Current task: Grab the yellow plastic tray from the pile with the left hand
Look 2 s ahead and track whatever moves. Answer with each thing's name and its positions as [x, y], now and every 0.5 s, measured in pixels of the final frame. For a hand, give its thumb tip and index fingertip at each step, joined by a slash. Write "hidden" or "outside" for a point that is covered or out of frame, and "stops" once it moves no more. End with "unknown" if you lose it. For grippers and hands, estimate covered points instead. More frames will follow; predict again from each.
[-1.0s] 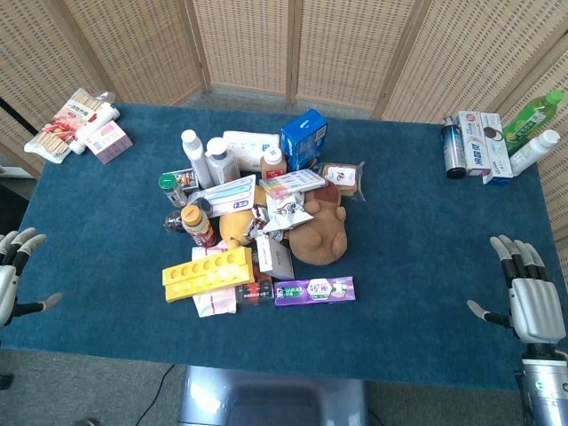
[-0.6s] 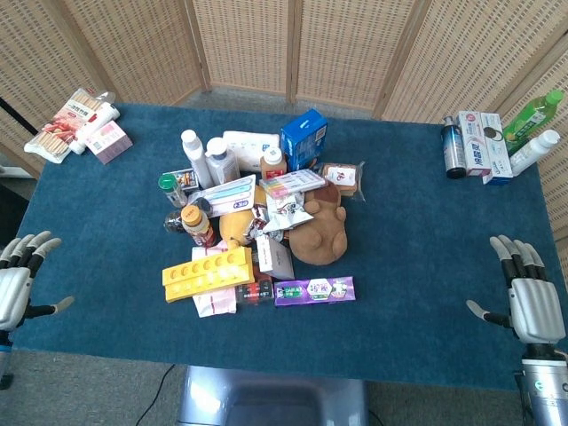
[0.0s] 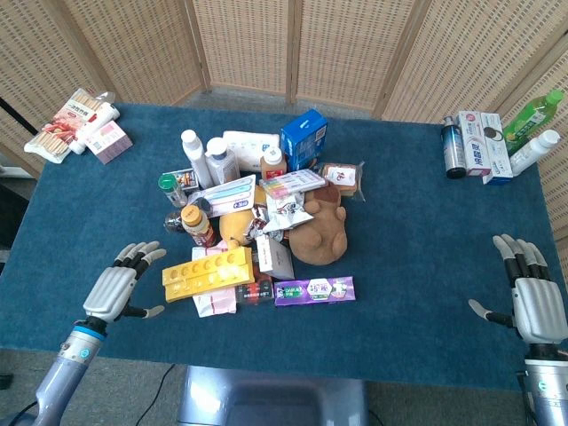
yellow plastic tray: [208, 274] [208, 274] [213, 272] [196, 264] [171, 237]
left hand: [163, 308]/[165, 252] [196, 304]/[201, 250] [207, 296]/[211, 252] [200, 287]/[198, 243] [184, 264]/[175, 214]

